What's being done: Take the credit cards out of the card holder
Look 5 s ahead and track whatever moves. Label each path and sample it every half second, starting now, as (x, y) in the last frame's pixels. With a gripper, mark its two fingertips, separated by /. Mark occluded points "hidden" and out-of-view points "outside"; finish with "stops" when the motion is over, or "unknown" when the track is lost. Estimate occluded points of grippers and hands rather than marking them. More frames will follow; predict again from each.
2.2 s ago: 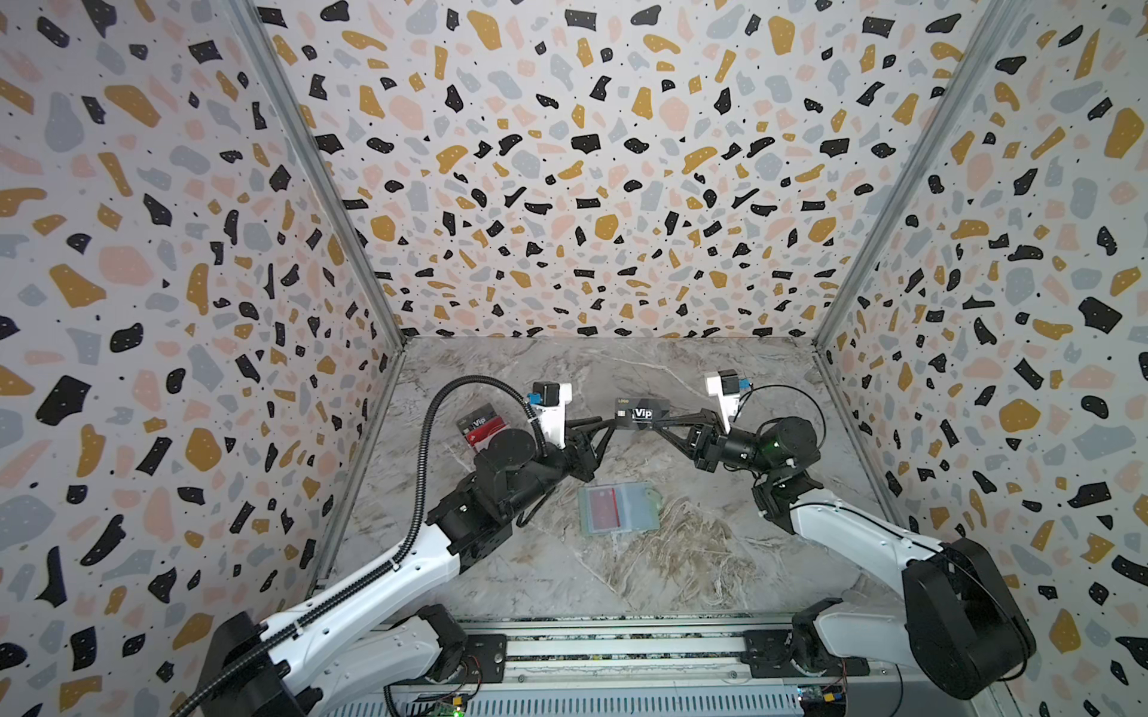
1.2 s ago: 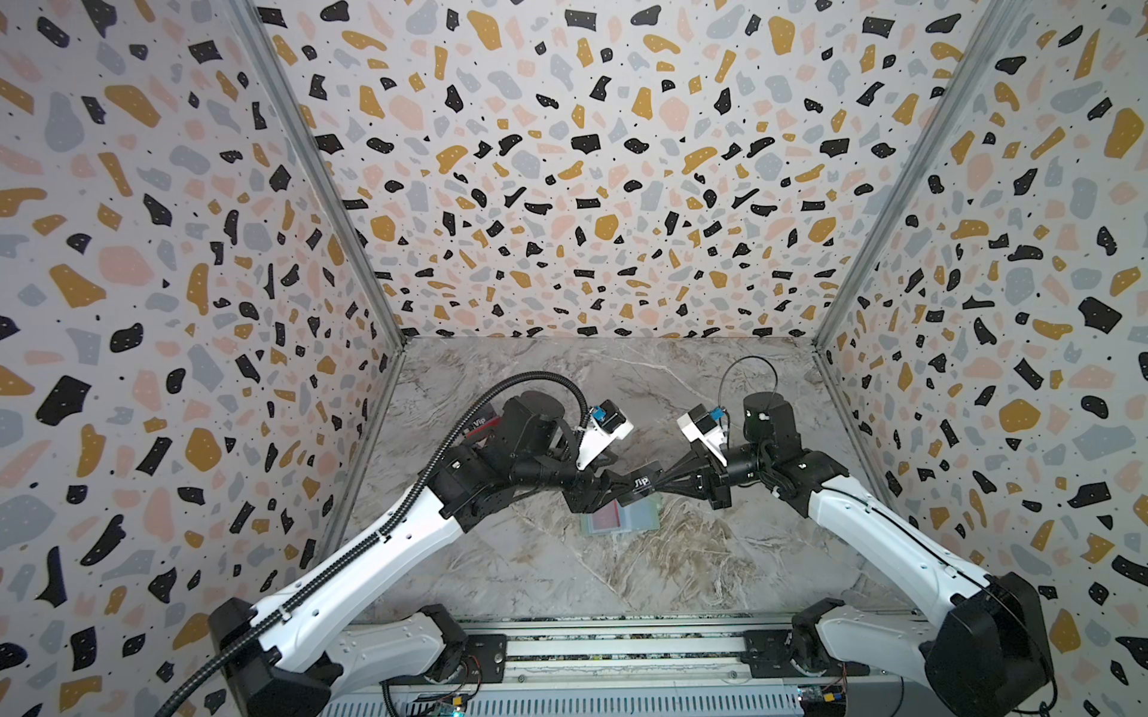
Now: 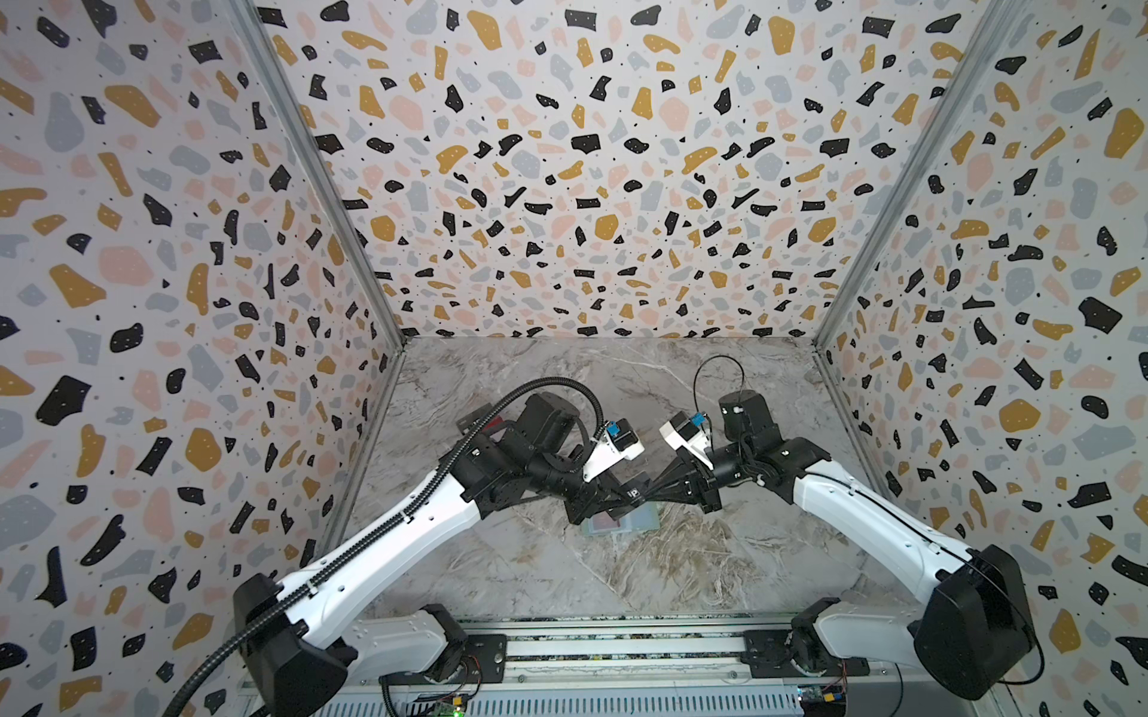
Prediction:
black VIP card: (626, 497) (594, 460) (559, 422) (508, 411) (490, 407) (472, 403) (472, 409) (473, 413) stops
robot's left gripper: (630, 495)/(632, 501) (627, 492)/(627, 492) (579, 425)/(579, 425) (514, 397)/(514, 397) (485, 383)/(485, 383) (476, 396)/(476, 396) (475, 404)/(476, 404) (475, 407)/(475, 407) (476, 417)/(476, 417) stops
robot's right gripper: (645, 496)/(645, 495) (647, 503)/(640, 483) (653, 488)/(655, 460) (657, 475)/(666, 449) stops

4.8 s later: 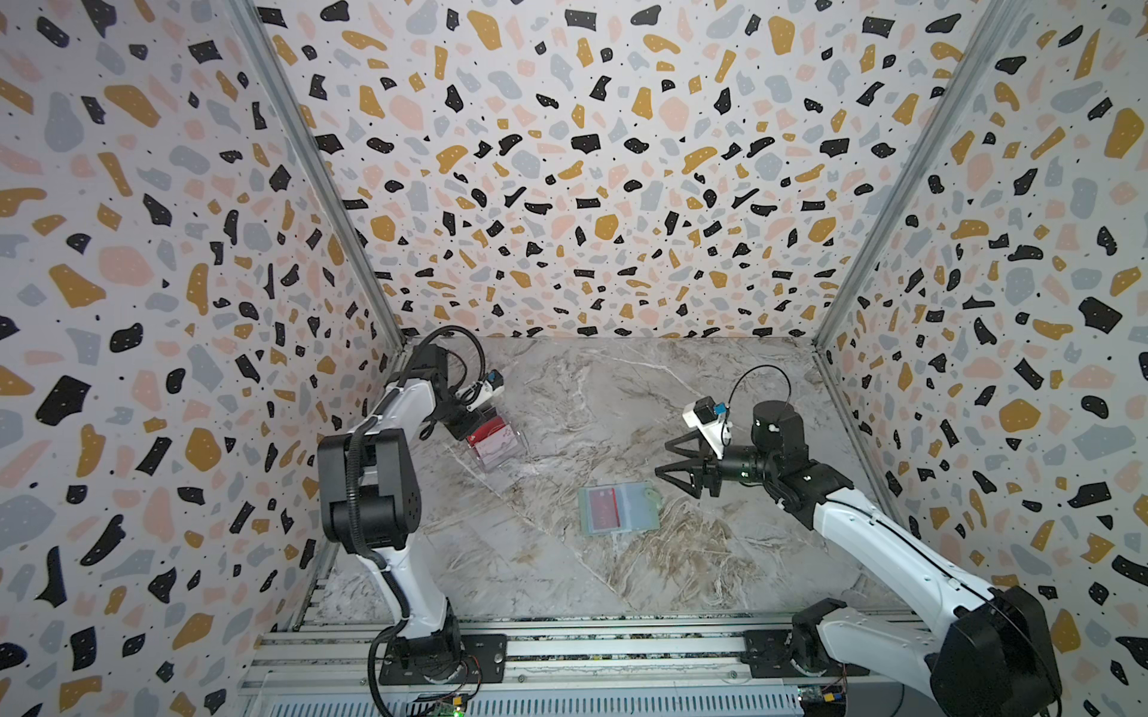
robot's left gripper: (477, 420)/(477, 420) (478, 419)/(478, 419) (478, 418)/(479, 420) (477, 414)/(480, 417) (469, 398)/(476, 404) (469, 383)/(482, 392) (477, 383)/(493, 383) (518, 406)/(540, 404) (543, 449)/(567, 447) (553, 474)/(577, 473) (572, 495)/(596, 498)
robot's right gripper: (656, 471)/(666, 447) (656, 471)/(666, 448) (656, 471)/(666, 447) (657, 467)/(668, 444) (658, 468)/(668, 445) (658, 467)/(669, 445) (657, 463)/(672, 447) (655, 463)/(671, 449) (654, 467)/(670, 454) (645, 477)/(660, 464) (629, 496)/(644, 484)

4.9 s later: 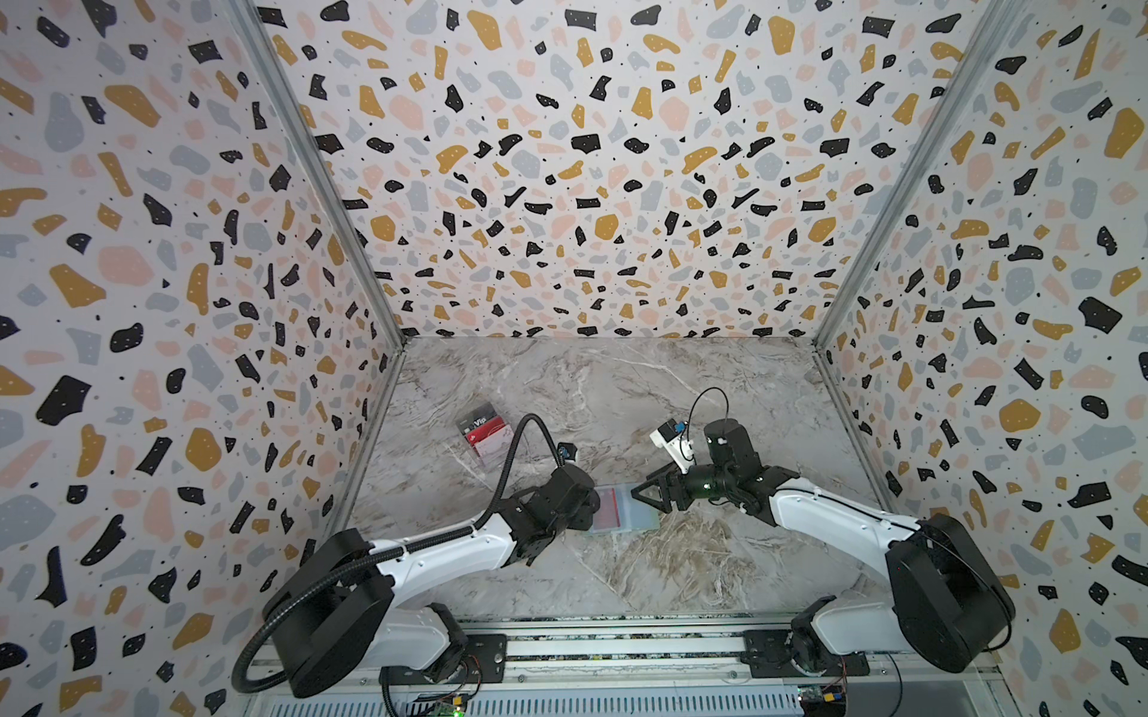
robot's left gripper: (569, 493)/(593, 495) (582, 500)/(603, 504) (580, 510)/(598, 513) (587, 517)/(592, 518) stops
robot's right gripper: (632, 494)/(646, 481) (624, 505)/(638, 497) (613, 515)/(627, 508) (606, 504)/(622, 496) (597, 505)/(614, 495) (587, 510)/(607, 498) (587, 507)/(609, 495) (594, 506)/(617, 493) (600, 507)/(620, 496) (616, 503)/(629, 496) (634, 499)/(649, 491)

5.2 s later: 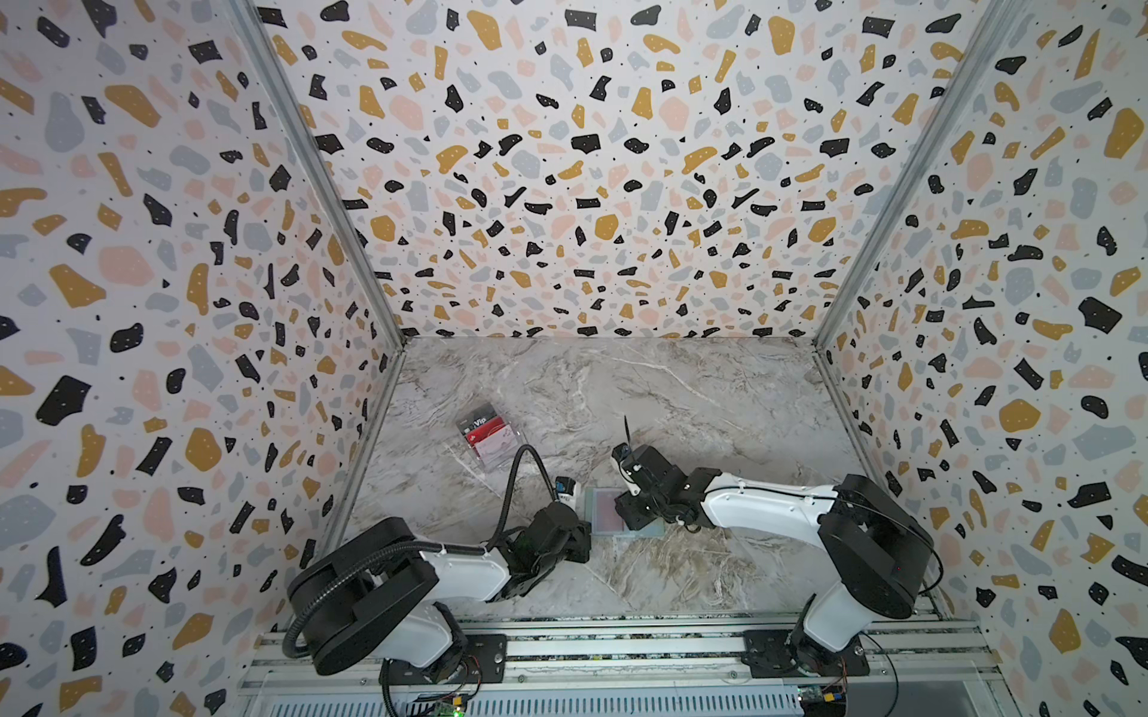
robot's right gripper: (617, 510)/(637, 497) (598, 528)/(621, 509) (592, 525)/(617, 505) (598, 519)/(616, 505) (594, 521)/(617, 502) (594, 527)/(613, 510) (600, 521)/(618, 507) (593, 532)/(614, 512) (595, 524)/(610, 512) (605, 519)/(612, 513) (619, 509)/(629, 503)

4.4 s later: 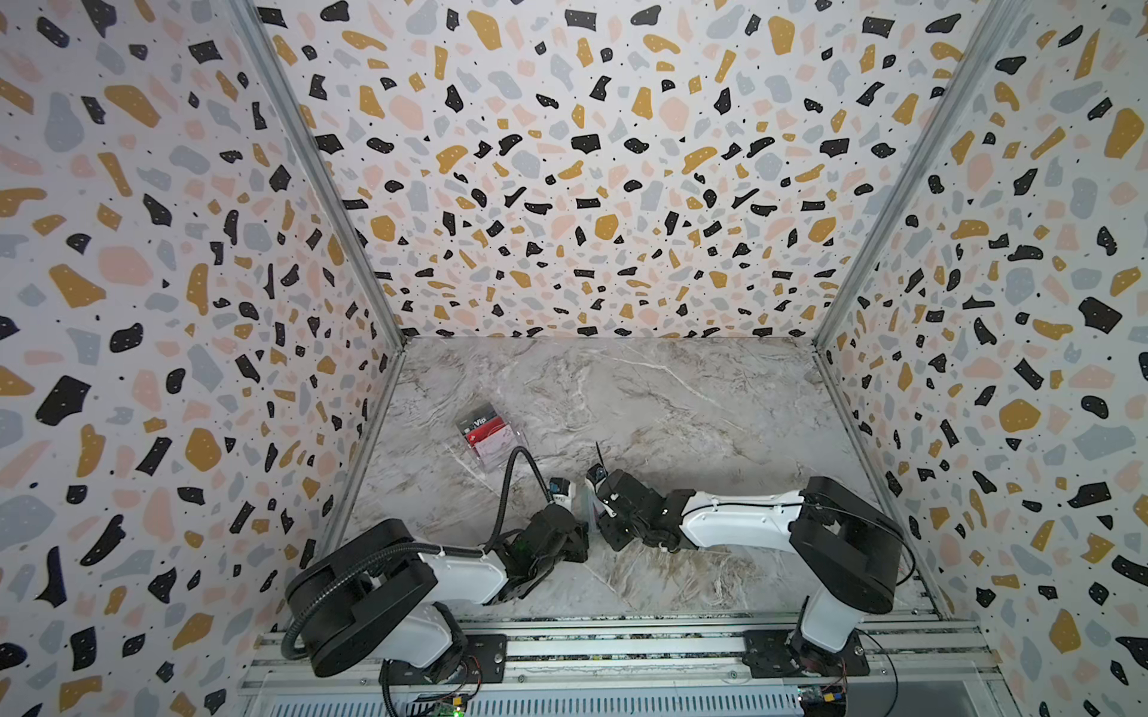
robot's right gripper: (602, 521)/(611, 514) (616, 510)/(624, 505) (638, 506)/(650, 500) (641, 506)/(655, 499) (612, 496)/(625, 491) (620, 502)/(634, 497) (616, 508)/(628, 505) stops

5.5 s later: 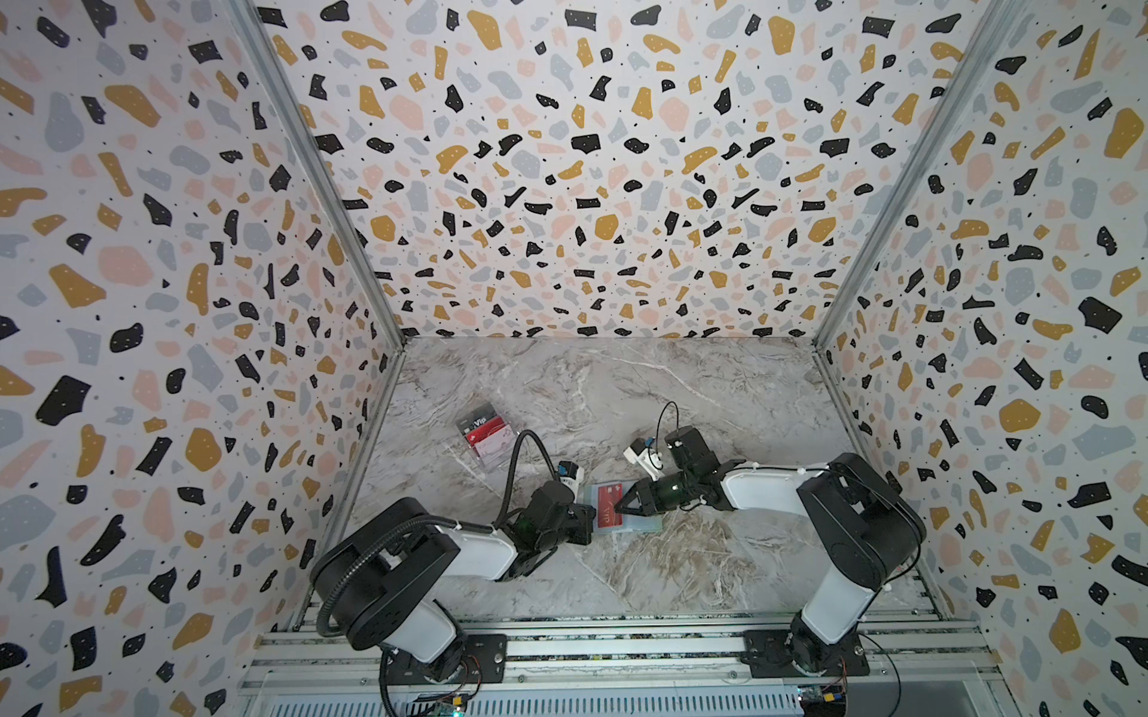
red card: (608, 505) (608, 504) (609, 503) (613, 502) (618, 500) (625, 497) (630, 498) stops
robot's left gripper: (596, 512)/(596, 512) (595, 512)/(595, 512) (595, 512)/(595, 512) (591, 514)/(591, 514) (591, 513)/(591, 513) (591, 513)/(591, 513) (590, 513)/(590, 513) (590, 508)/(590, 508) (594, 479)/(615, 485) (609, 475)/(623, 484) (622, 483)/(627, 488)
robot's right gripper: (614, 510)/(619, 510) (608, 509)/(614, 510) (601, 511)/(606, 513) (607, 514)/(611, 515) (613, 506)/(617, 507) (623, 504)/(625, 504) (630, 507)/(631, 508) (644, 493)/(644, 493) (643, 495)/(643, 495) (641, 498)/(641, 498) (634, 501)/(634, 500)

